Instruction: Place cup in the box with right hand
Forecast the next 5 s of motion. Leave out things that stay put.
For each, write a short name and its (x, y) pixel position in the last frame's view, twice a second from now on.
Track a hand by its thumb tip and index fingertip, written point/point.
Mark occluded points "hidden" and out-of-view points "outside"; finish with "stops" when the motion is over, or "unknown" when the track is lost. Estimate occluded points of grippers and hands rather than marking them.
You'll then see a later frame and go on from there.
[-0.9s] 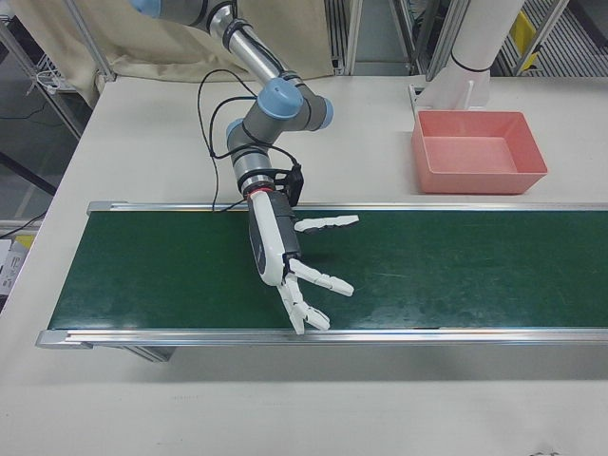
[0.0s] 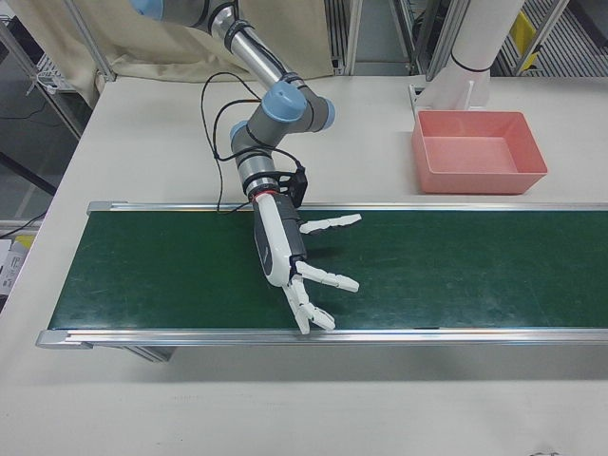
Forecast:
blue plastic cup: hidden hidden hidden hidden hidden hidden (560, 258) (511, 258) (456, 258) (407, 258) (374, 261)
white five-fingered robot hand: (360, 218)/(357, 287) (362, 222)/(359, 289) (364, 226)/(360, 290) (365, 225)/(362, 293) (365, 221)/(363, 296) (362, 221)/(360, 297) (358, 222)/(354, 297) (358, 226)/(354, 298) (359, 230)/(354, 298) (355, 233)/(352, 295) (343, 232)/(344, 285)

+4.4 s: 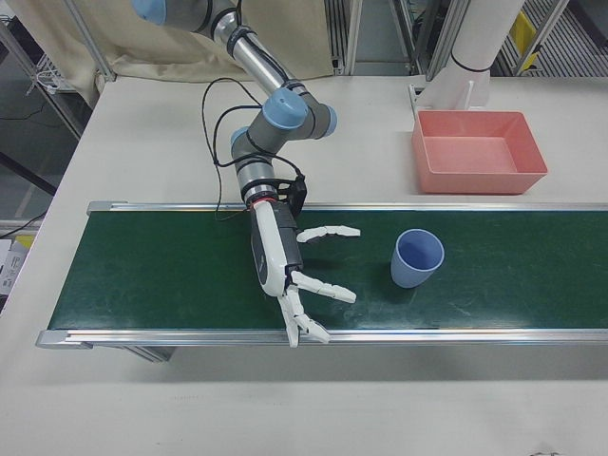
blue plastic cup: (417, 257) (383, 260) (350, 263) (329, 259) (372, 218) (414, 177) (462, 133) (501, 97) (498, 105) (488, 133) (478, 164)
white five-fingered robot hand: (359, 233)/(354, 298) (347, 232)/(347, 288) (334, 232)/(339, 278) (330, 225)/(341, 261) (368, 186)/(388, 212) (406, 147)/(436, 164) (456, 106)/(485, 119) (496, 74)/(524, 84) (491, 85)/(519, 100) (497, 86)/(522, 114) (498, 78)/(525, 122)

